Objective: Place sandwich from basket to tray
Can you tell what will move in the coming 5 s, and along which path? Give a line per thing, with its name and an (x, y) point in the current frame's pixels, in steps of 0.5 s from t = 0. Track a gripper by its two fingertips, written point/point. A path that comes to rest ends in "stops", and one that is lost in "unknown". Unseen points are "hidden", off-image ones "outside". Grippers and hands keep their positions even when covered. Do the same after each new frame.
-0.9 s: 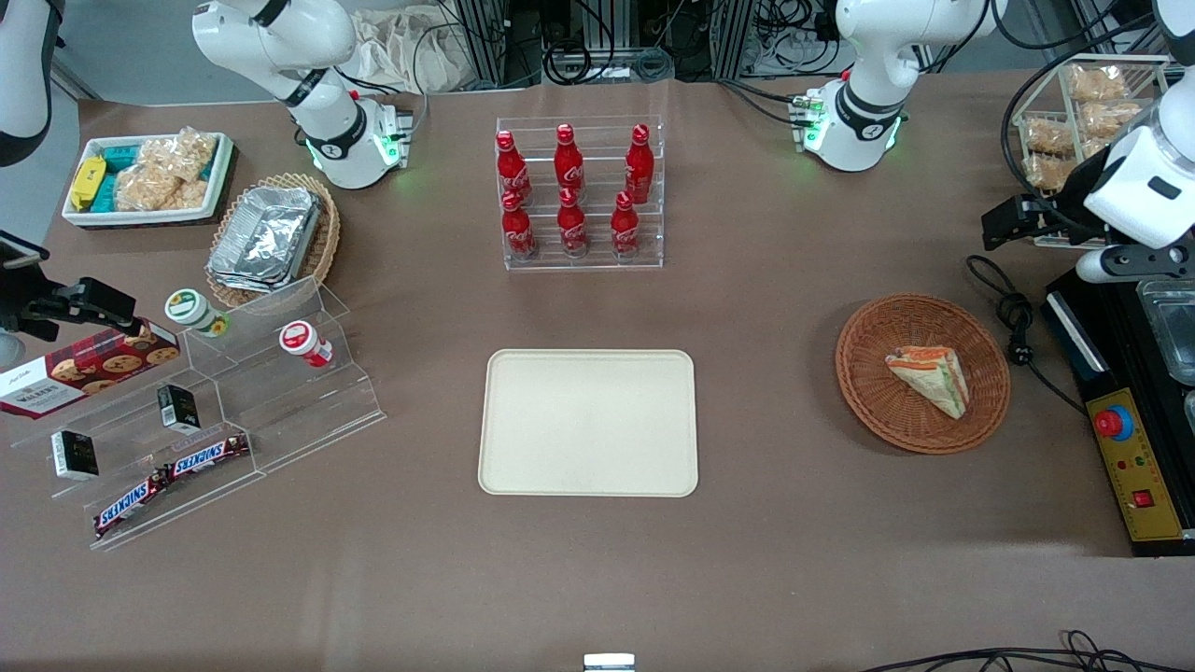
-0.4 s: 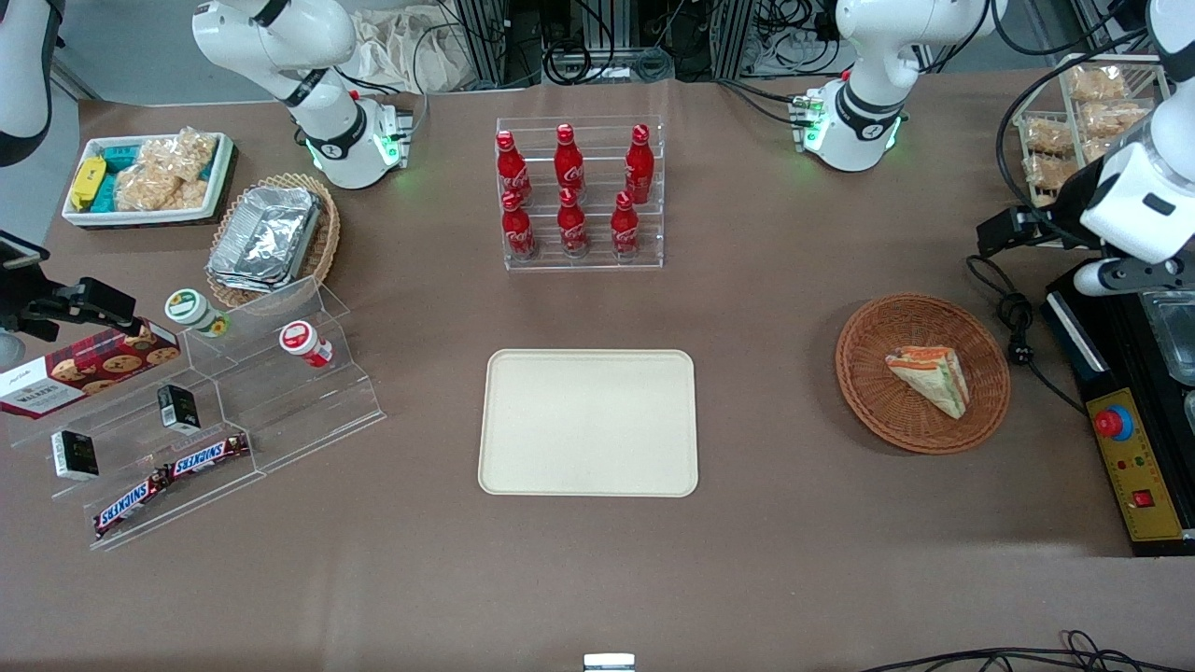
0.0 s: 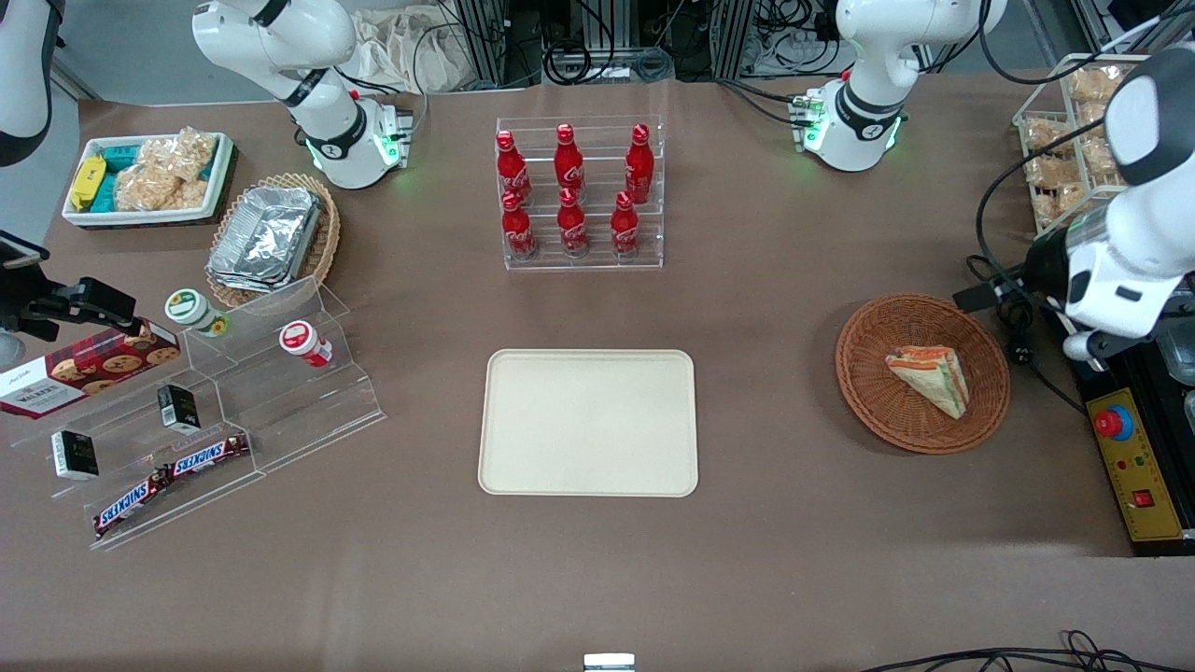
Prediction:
wrapped triangular sandwich: (932, 377) (932, 377) (932, 377) (931, 377) (901, 365) (843, 358) (725, 396) (686, 427) (670, 435) stops
gripper: (962, 314)/(1017, 287) (928, 371)/(966, 337) (933, 391)/(963, 353) (926, 393)/(945, 367) (940, 377)/(951, 363) (838, 358)/(849, 351) (696, 378)/(707, 375) (667, 422)/(680, 422) (640, 435)/(689, 428) (694, 411)/(752, 394) (837, 323)/(903, 309)

